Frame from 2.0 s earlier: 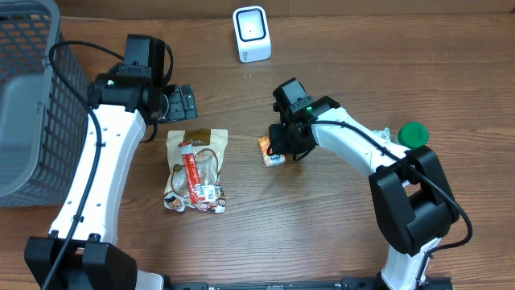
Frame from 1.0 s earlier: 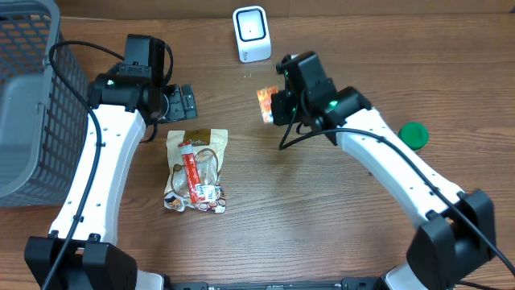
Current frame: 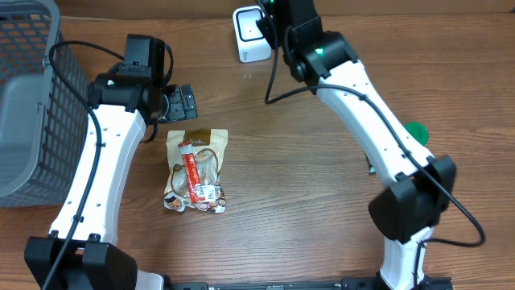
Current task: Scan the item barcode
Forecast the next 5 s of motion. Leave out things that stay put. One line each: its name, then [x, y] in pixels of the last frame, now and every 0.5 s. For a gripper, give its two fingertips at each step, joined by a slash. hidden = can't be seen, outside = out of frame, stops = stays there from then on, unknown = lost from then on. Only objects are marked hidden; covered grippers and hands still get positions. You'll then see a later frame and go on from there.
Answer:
small orange packet: hidden hidden [245, 3] [249, 14] hidden [348, 87] [370, 123] [381, 137] stops
robot's right gripper: [279, 5]/[279, 5] [260, 6]/[260, 6] [256, 6]/[256, 6] [256, 21]/[256, 21] [265, 19]/[265, 19] [342, 55]/[342, 55] [384, 123]/[384, 123] [387, 137]/[388, 137] [374, 134]/[392, 133] [291, 129]/[305, 130] [221, 166]/[234, 163]

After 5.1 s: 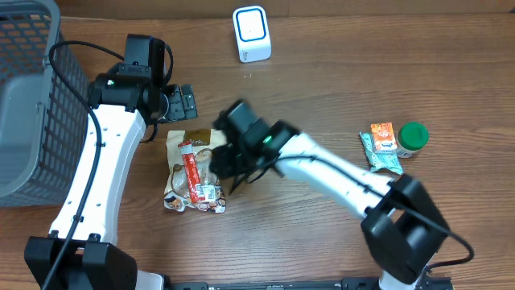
red stick sachet: [191, 172] hidden [191, 172] [193, 169] hidden [286, 145] stops
robot's right gripper: [210, 171]/[224, 167] [183, 182]/[196, 176] [192, 183]/[199, 180] [215, 172]/[215, 172] [268, 152]/[268, 152] [282, 158]/[298, 155] [291, 153]/[296, 152] [295, 147]/[295, 147] [290, 149]/[290, 149] [291, 156]/[291, 156] [287, 155]/[288, 155]

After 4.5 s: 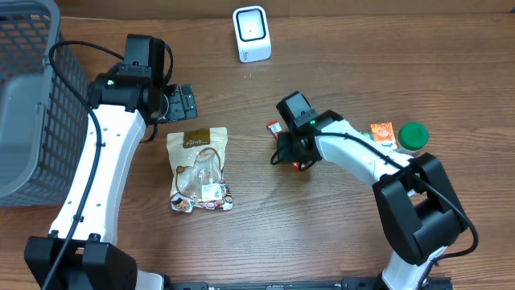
robot's right gripper: [291, 156]/[291, 156] [287, 155]/[288, 155] [295, 164]/[296, 164] [310, 139]/[310, 139] [309, 135]/[311, 135] [309, 140]/[310, 140] [294, 127]/[296, 128] [283, 124]/[293, 126] [254, 149]/[264, 150] [257, 156]/[264, 156] [267, 161]/[268, 161]

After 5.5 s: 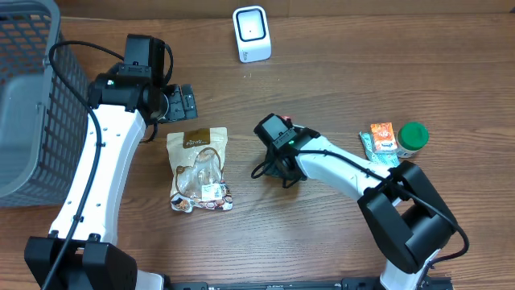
red stick sachet: [287, 143] [287, 144] [287, 144] [286, 144] [291, 143] [280, 68] hidden [274, 7] [275, 22] [272, 34] [272, 36]
robot's right gripper: [282, 170]/[282, 170] [284, 157]/[292, 157] [291, 156]/[301, 154] [293, 162]/[301, 161] [299, 161]/[299, 161] [301, 98]/[301, 98] [294, 36]/[294, 36] [296, 18]/[296, 18] [294, 37]/[294, 37] [289, 47]/[289, 47] [288, 48]/[288, 48]

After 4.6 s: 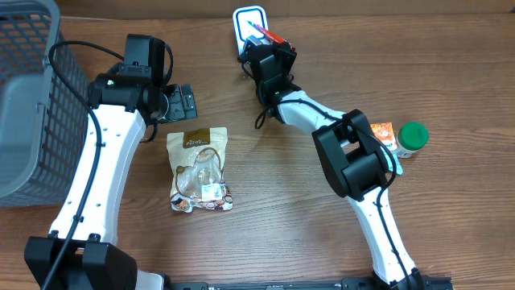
red stick sachet: [271, 35] [272, 36] [296, 69] [320, 102] [344, 135] [349, 146] stops
robot's right gripper: [287, 47]/[287, 47] [288, 47]/[288, 47] [284, 38]/[284, 38] [317, 105]/[317, 105] [345, 152]/[345, 152] [338, 158]/[367, 154] [276, 155]/[299, 155] [216, 176]/[249, 168] stops

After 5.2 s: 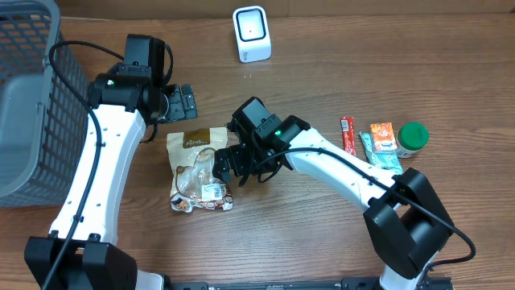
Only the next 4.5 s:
beige snack pouch with clear window: [199, 169] [199, 169] [199, 169] [199, 169] [199, 169] [199, 169] [199, 169] [209, 170] [234, 173] [247, 180]
robot's left gripper: [146, 114]/[188, 107] [146, 114]/[188, 107] [149, 108]/[188, 101] [158, 148]/[159, 148] [174, 166]/[176, 165] [204, 155]/[209, 154] [167, 150]/[171, 149] [173, 162]/[179, 161] [216, 155]/[221, 156] [217, 145]/[227, 144]
robot's right gripper: [216, 176]/[249, 168] [216, 176]/[249, 168] [215, 174]/[247, 167] [235, 165]/[270, 161] [244, 162]/[281, 159] [246, 163]/[283, 162] [247, 163]/[284, 161] [247, 163]/[284, 162] [262, 157]/[299, 159] [270, 154]/[306, 158]

